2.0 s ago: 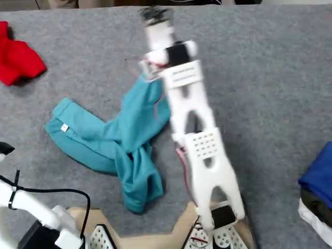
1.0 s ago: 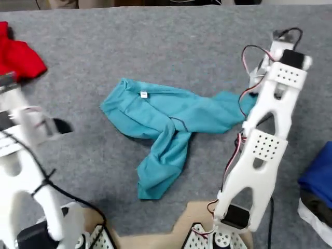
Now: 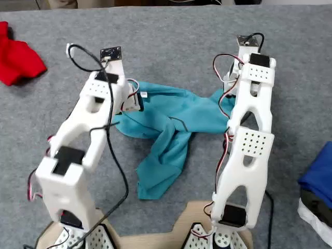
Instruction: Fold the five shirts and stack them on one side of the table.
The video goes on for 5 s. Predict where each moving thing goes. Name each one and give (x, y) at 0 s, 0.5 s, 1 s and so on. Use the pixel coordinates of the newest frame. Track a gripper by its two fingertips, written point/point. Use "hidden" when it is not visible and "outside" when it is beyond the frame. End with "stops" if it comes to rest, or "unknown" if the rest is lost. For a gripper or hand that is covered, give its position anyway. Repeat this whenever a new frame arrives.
teal T-shirt: (169, 125) (170, 125) (170, 125) (163, 126) (155, 130) (151, 133) (150, 133) (150, 133) (151, 134) (151, 133) (148, 128)
left gripper: (123, 114)/(141, 111) (116, 113)/(128, 111) (109, 111)/(115, 111) (77, 114)/(81, 114) (62, 149)/(66, 150) (54, 150)/(82, 141) (93, 116)/(116, 113) (116, 99)/(133, 99) (120, 100)/(129, 100) (120, 94)/(123, 95) (106, 78)/(110, 78)

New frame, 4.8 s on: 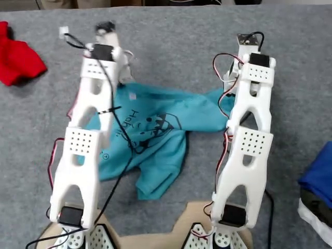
teal T-shirt: (150, 132) (144, 120) (142, 120) (140, 124) (140, 124) (140, 124) (140, 124) (140, 123) (141, 122) (144, 102) (152, 83)
left gripper: (117, 85)/(120, 86) (85, 63)/(89, 62) (82, 66)/(86, 65) (81, 72)/(86, 72) (81, 73)/(86, 72) (82, 74)/(87, 74) (82, 74)/(87, 74) (82, 72)/(86, 72) (82, 70)/(86, 69) (71, 55)/(75, 53) (54, 43)/(59, 40)
right gripper: (242, 96)/(238, 96) (237, 86)/(232, 86) (227, 84)/(223, 84) (214, 86)/(210, 87) (215, 89)/(208, 90) (229, 87)/(217, 81) (220, 87)/(210, 81) (216, 83)/(209, 78) (214, 75)/(210, 73) (225, 39)/(221, 38) (247, 3)/(241, 3)

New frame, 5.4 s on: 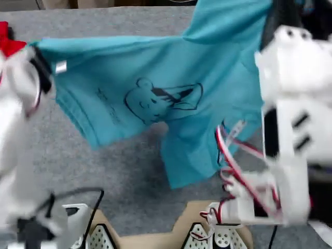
teal T-shirt: (169, 88) (187, 130) (171, 121) (156, 112) (150, 108) (150, 108) (151, 108) (154, 114) (158, 120) (156, 125) (156, 125)
left gripper: (28, 50)/(33, 46) (2, 100)/(8, 95) (30, 89)/(36, 85) (59, 78)/(64, 75) (69, 73)/(74, 71) (68, 71)/(72, 70) (66, 70)/(71, 69) (69, 86)/(73, 85) (69, 116)/(73, 116) (70, 131)/(75, 131) (72, 138)/(76, 138)
right gripper: (286, 0)/(279, 0) (331, 36)/(327, 42) (282, 24)/(277, 27) (232, 12)/(227, 13) (213, 17)/(208, 17) (214, 33)/(210, 33) (216, 49)/(212, 49) (215, 61)/(210, 61) (224, 77)/(220, 77) (230, 130)/(226, 130) (225, 155)/(221, 155)

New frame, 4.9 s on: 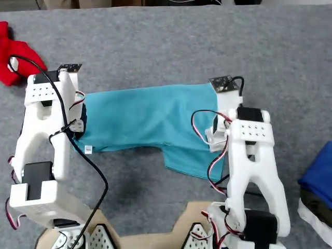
left gripper: (72, 139)/(76, 139) (73, 136)/(77, 136) (73, 136)/(77, 136) (62, 129)/(77, 127) (65, 127)/(79, 126) (70, 128)/(81, 127) stops
right gripper: (225, 154)/(221, 154) (226, 157)/(222, 157) (223, 167)/(219, 167) (226, 163)/(217, 163) (210, 157)/(199, 159) (196, 155)/(184, 158) (195, 156)/(185, 159) (191, 150)/(181, 154) (196, 146)/(185, 149) (199, 143)/(189, 146) (202, 140)/(191, 143)

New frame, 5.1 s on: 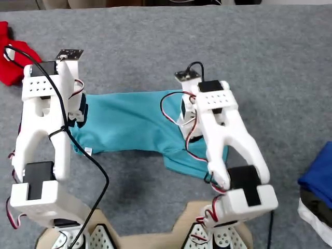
teal T-shirt: (156, 127) (156, 127) (156, 127) (156, 127) (156, 128) (157, 128) (158, 123) (156, 116) stops
left gripper: (70, 128)/(81, 127) (70, 128)/(81, 127) (70, 128)/(81, 127) (70, 128)/(81, 127) (70, 122)/(82, 121) (71, 111)/(84, 111) (77, 111)/(87, 110) (79, 100)/(89, 100) (68, 94)/(78, 93) (56, 102)/(68, 101) (54, 129)/(67, 128)
right gripper: (202, 139)/(191, 143) (195, 148)/(184, 152) (191, 156)/(181, 161) (188, 164)/(177, 169) (196, 149)/(186, 153) (213, 106)/(202, 107) (211, 96)/(205, 97) (212, 88)/(208, 89) (216, 83)/(208, 86) (210, 92)/(201, 99) (201, 121)/(194, 131)

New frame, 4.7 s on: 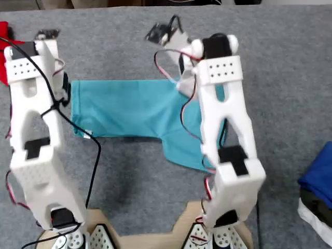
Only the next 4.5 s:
teal T-shirt: (155, 114) (155, 114) (155, 114) (155, 114) (155, 114) (155, 114) (153, 112) (149, 107) stops
left gripper: (53, 108)/(66, 106) (55, 144)/(67, 143) (57, 163)/(71, 162) (58, 168)/(73, 167) stops
right gripper: (203, 100)/(195, 108) (199, 135)/(193, 147) (200, 153)/(195, 166) (199, 162)/(195, 175) (197, 161)/(193, 171) (195, 160)/(192, 166) (197, 145)/(195, 148) (198, 118)/(196, 121) (192, 101)/(190, 104) (188, 94)/(186, 100)

